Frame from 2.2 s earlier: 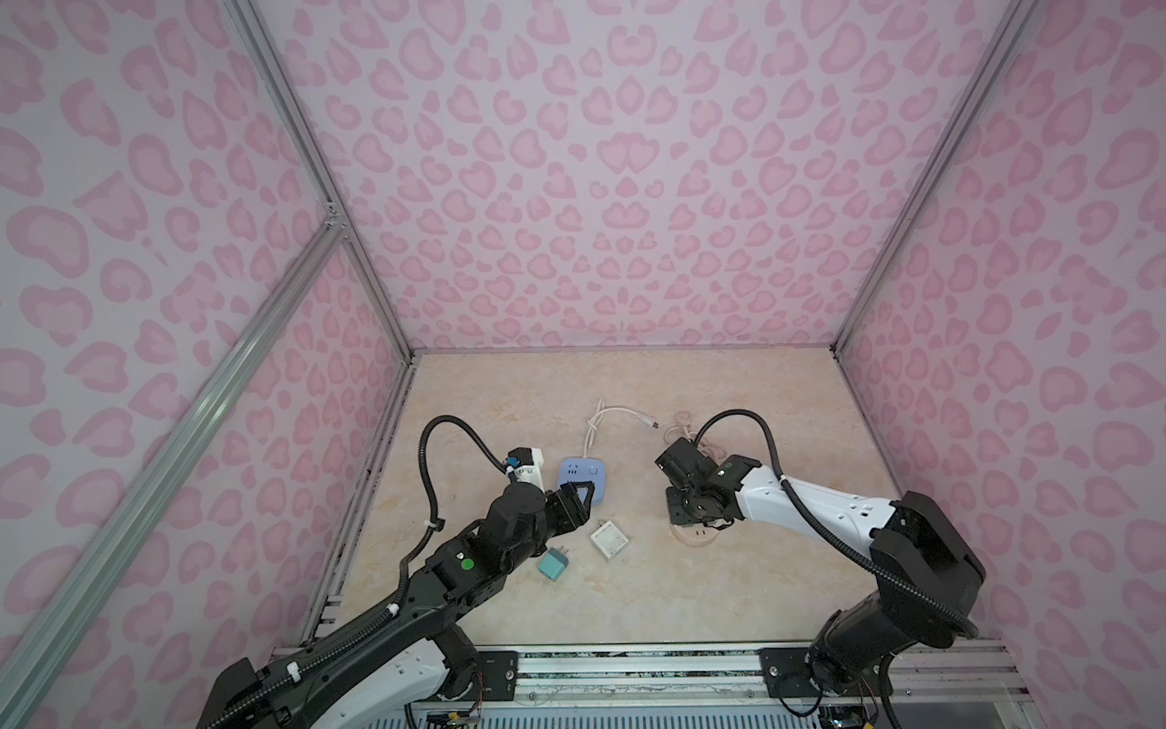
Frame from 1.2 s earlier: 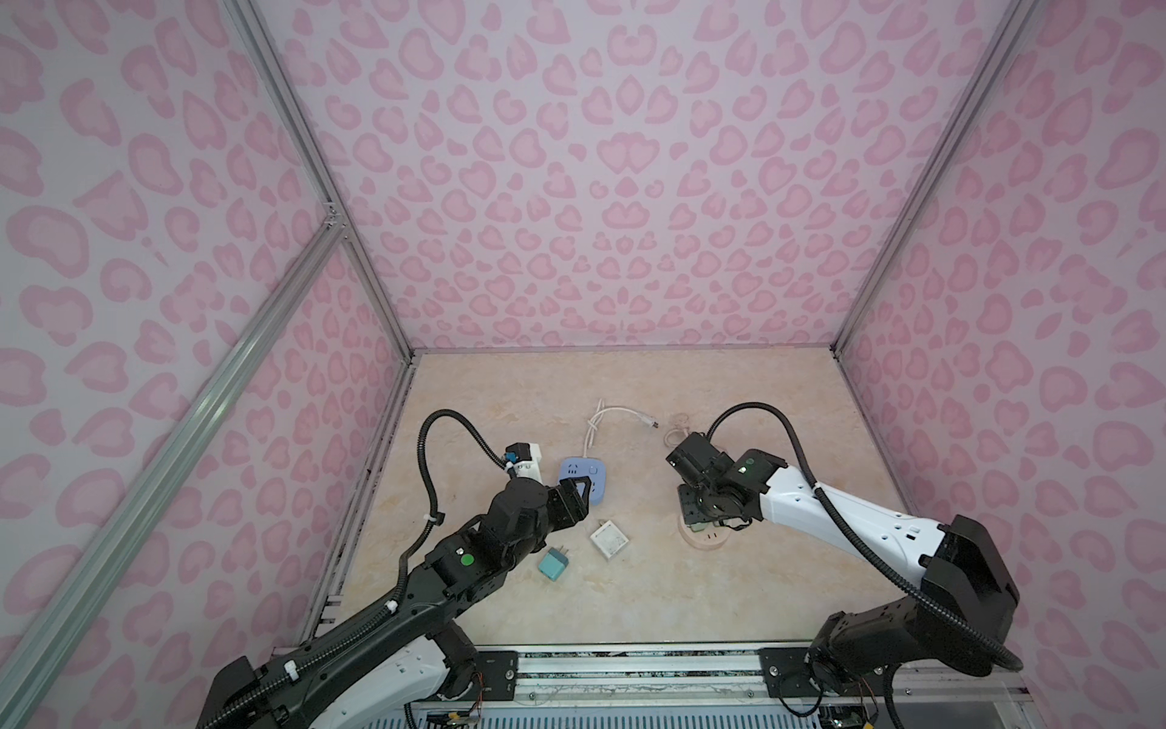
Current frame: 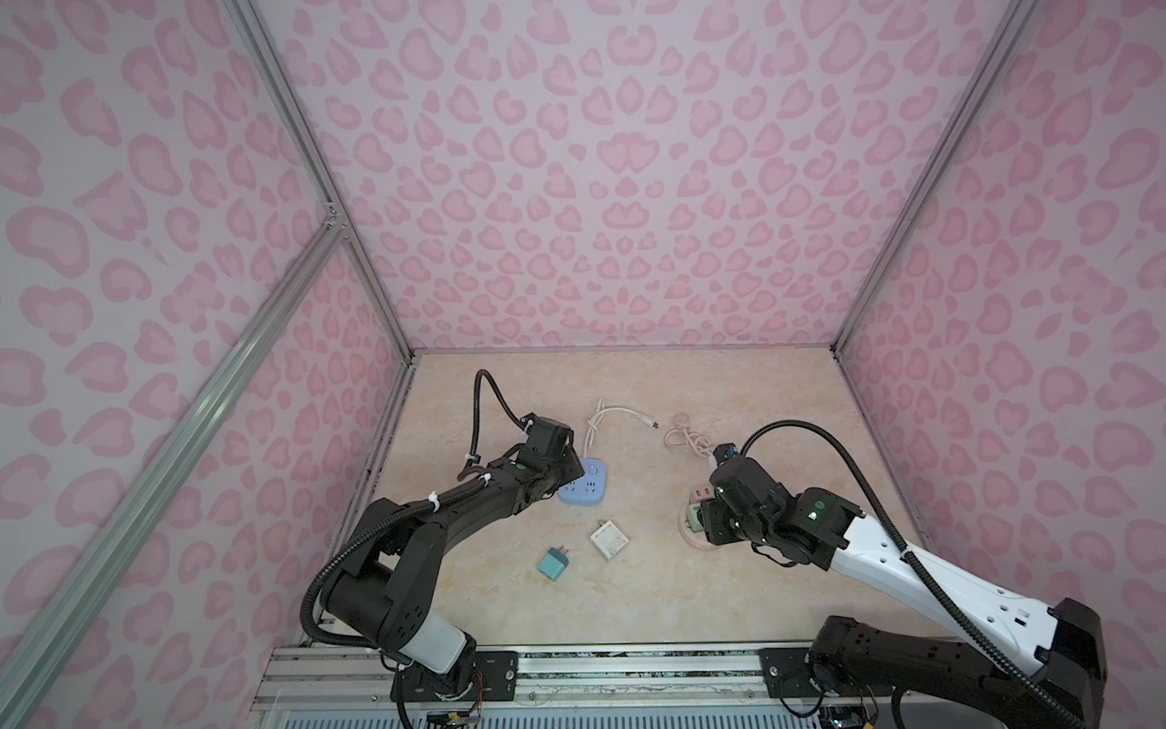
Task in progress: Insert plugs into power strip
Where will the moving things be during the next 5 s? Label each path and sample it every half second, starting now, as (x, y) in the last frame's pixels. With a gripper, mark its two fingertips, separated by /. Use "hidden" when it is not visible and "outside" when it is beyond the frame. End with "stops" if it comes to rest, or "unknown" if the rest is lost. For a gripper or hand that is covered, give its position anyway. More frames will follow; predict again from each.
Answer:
blue power strip: (583, 481) (600, 480) (616, 479) stops
teal plug: (552, 563) (552, 563) (552, 563) (552, 563) (552, 563) (552, 563) (552, 563) (552, 563) (553, 564) (556, 565) (563, 526)
robot's left gripper: (555, 472)/(578, 460) (572, 477)/(592, 468) (594, 480)/(614, 472) (597, 469)/(619, 463) (551, 479)/(578, 473) (530, 531)/(561, 529) (541, 548)/(572, 551) (543, 556)/(573, 560) (546, 558)/(572, 561) (549, 556)/(570, 559) (540, 509)/(561, 505)
robot's right gripper: (699, 515)/(724, 511) (696, 518)/(719, 514) (689, 522)/(710, 518) (685, 518)/(706, 514) (678, 518)/(701, 512) (663, 527)/(691, 517) (665, 529)/(694, 518) (664, 530)/(692, 520) (665, 531)/(692, 521) (668, 531)/(694, 522) (644, 530)/(668, 520)

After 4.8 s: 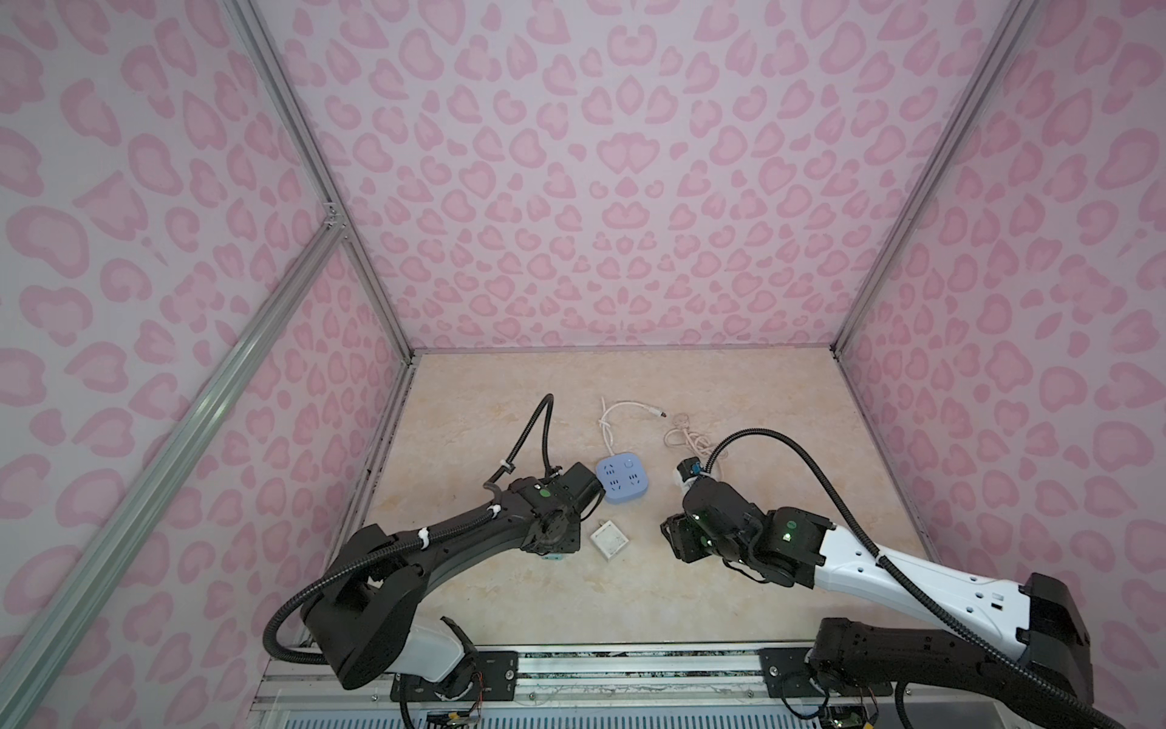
teal plug: (556, 547) (574, 496) (585, 468) (590, 487) (587, 503) (587, 505) (588, 505) (589, 504) (592, 499) (596, 494) hidden
robot's left gripper: (543, 539)/(564, 538) (560, 478)/(576, 464) (574, 462)/(586, 445) (581, 481)/(597, 465) (577, 499)/(594, 483) (578, 503)/(594, 486) (581, 504)/(597, 487) (581, 503)/(596, 486) (583, 500)/(597, 483) (592, 495)/(605, 477) (585, 493)/(608, 464)
robot's right gripper: (662, 529)/(687, 520) (605, 525)/(628, 511) (603, 506)/(627, 486) (613, 553)/(632, 521) (605, 524)/(631, 494) (591, 534)/(612, 501) (580, 522)/(599, 492) (579, 517)/(593, 494) (583, 510)/(596, 491) (592, 503)/(605, 484) (598, 500)/(612, 482)

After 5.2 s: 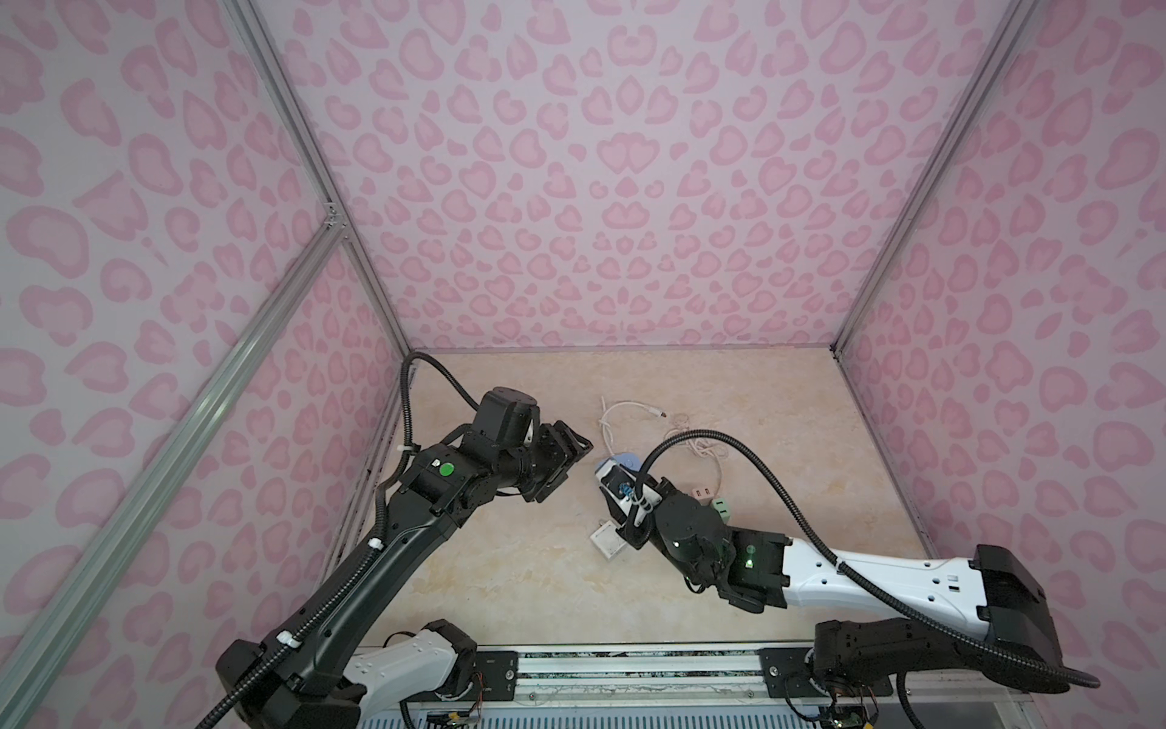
teal plug: hidden (637, 420) (634, 429) (622, 443) (618, 451) (614, 460) (611, 465) (609, 469) (607, 470) hidden hidden
robot's left gripper: (567, 473)/(591, 445) (522, 484)/(551, 462) (530, 502)/(558, 483) (534, 515)/(561, 497) (534, 516)/(561, 499) stops
robot's right gripper: (604, 484)/(619, 468) (643, 411)/(659, 409) (634, 423)/(651, 422) (609, 436)/(626, 434) (602, 449)/(617, 446) (602, 457)/(618, 453) (600, 460)/(615, 456) (597, 466)/(612, 462) (597, 470)/(612, 466) stops

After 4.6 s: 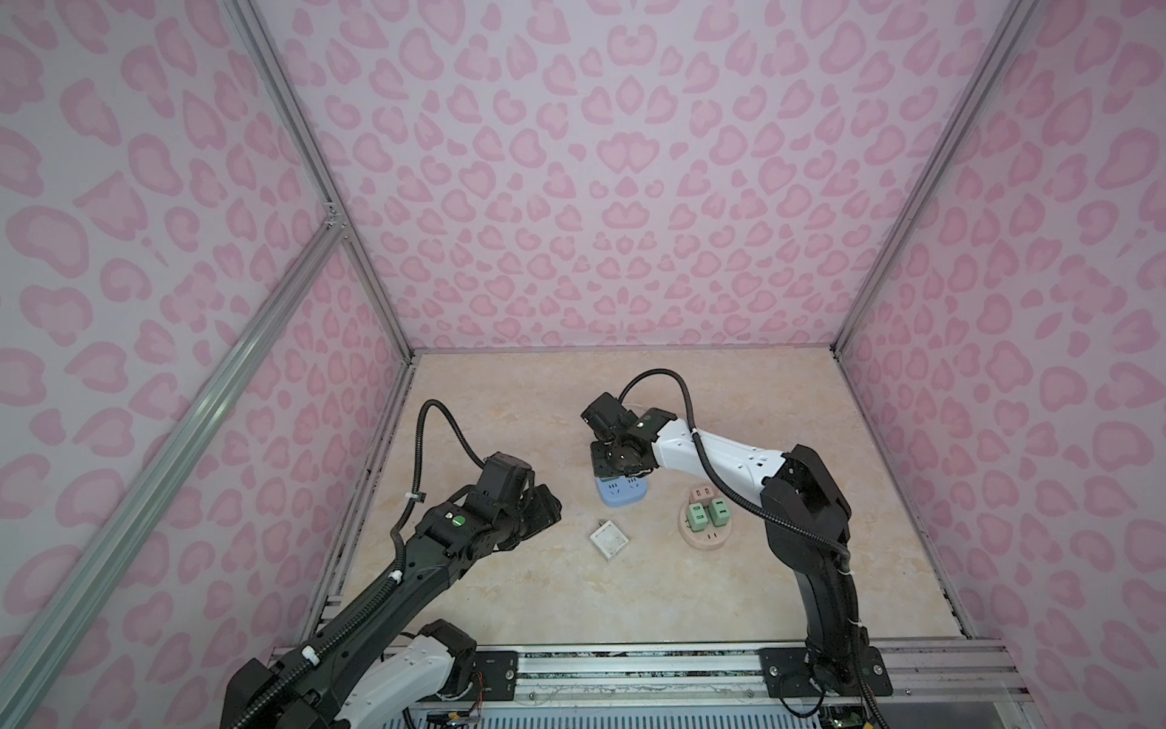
robot's left gripper: (532, 521)/(560, 505) (531, 524)/(559, 508) (530, 524)/(559, 507) (518, 521)/(547, 506) (517, 528)/(546, 513) (516, 531)/(545, 516) (520, 532)/(548, 516) (532, 535)/(557, 520) (555, 539)/(577, 526) (574, 539)/(592, 528) (581, 535)/(593, 527)
robot's right gripper: (601, 467)/(616, 465) (605, 473)/(621, 471) (601, 473)/(632, 466) (601, 537)/(630, 513) (605, 555)/(628, 532) (599, 556)/(620, 535) (605, 554)/(617, 540) (609, 575)/(621, 555) (597, 564)/(608, 542) (593, 554)/(604, 533) (591, 550)/(602, 530)

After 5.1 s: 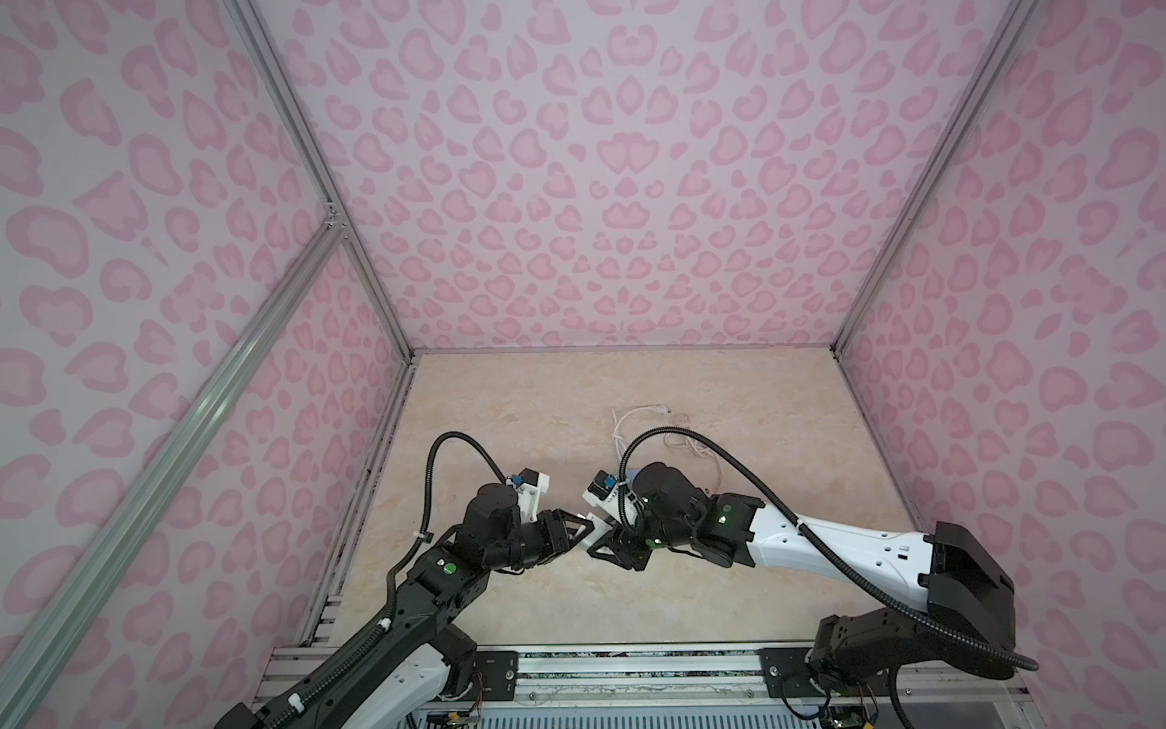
white plug: (596, 532) (592, 526) (582, 509) (577, 474) (590, 454) (599, 457) (605, 460) (607, 458) (608, 462) (625, 460) hidden
robot's left gripper: (581, 534)/(593, 527) (582, 531)/(590, 526) (566, 513)/(575, 507) (564, 475)/(569, 467) (580, 454)/(582, 447) (585, 458)/(587, 452) (593, 463)/(596, 457) (594, 459)/(597, 454) (592, 466)/(600, 454) (550, 464)/(573, 451) (536, 500)/(566, 490)
robot's right gripper: (591, 549)/(601, 529) (587, 549)/(598, 531) (593, 530)/(615, 503) (608, 484)/(625, 479) (604, 453)/(613, 457) (622, 456)/(626, 461) (614, 453)/(614, 457) (601, 456)/(601, 458) (602, 459)/(603, 462) (616, 455)/(622, 457) (669, 474)/(682, 471)

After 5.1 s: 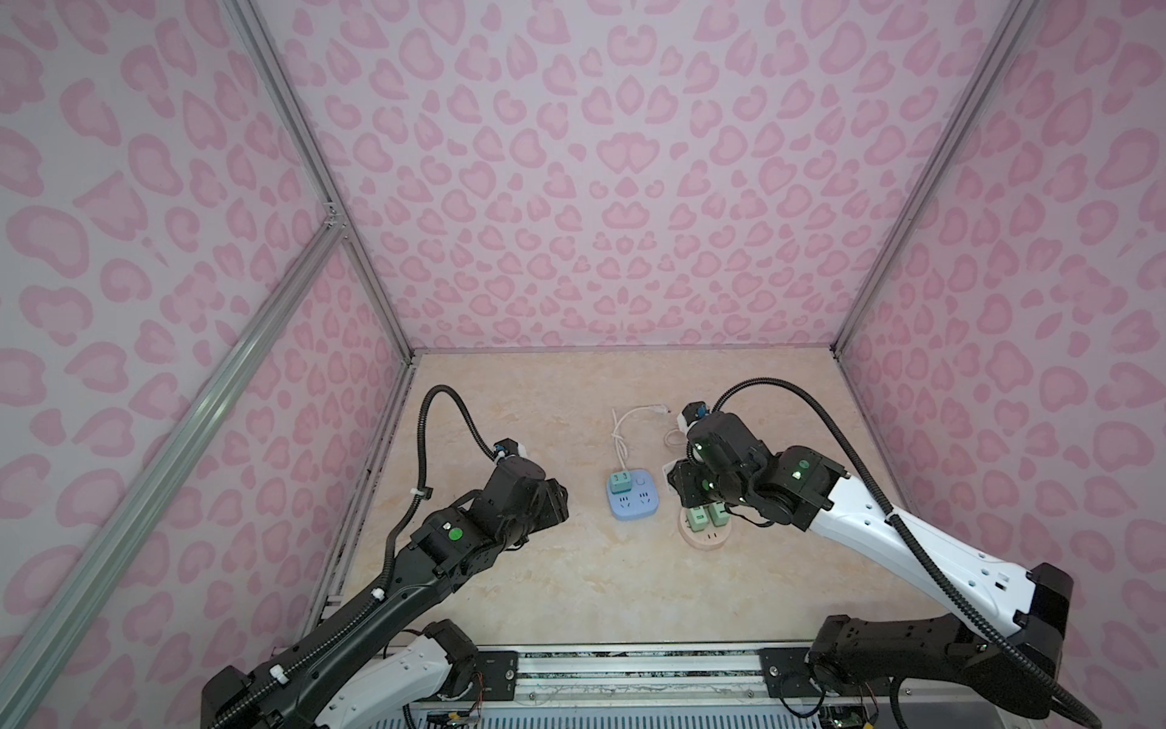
robot's left gripper: (537, 502)/(566, 492) (536, 512)/(565, 501) (532, 514)/(561, 502) (531, 514)/(560, 502) (531, 514)/(560, 502) (530, 516)/(559, 504) (531, 518)/(561, 507) (533, 522)/(562, 511) (532, 522)/(562, 510) (509, 510)/(555, 495) (465, 461)/(517, 451)
robot's right gripper: (670, 477)/(684, 474) (656, 486)/(669, 483) (645, 491)/(657, 488) (642, 487)/(654, 484) (641, 492)/(653, 489) (638, 493)/(651, 489) (638, 495)/(650, 491) (639, 498)/(651, 494) (631, 498)/(665, 491) (657, 484)/(705, 466) (740, 471)/(795, 461)

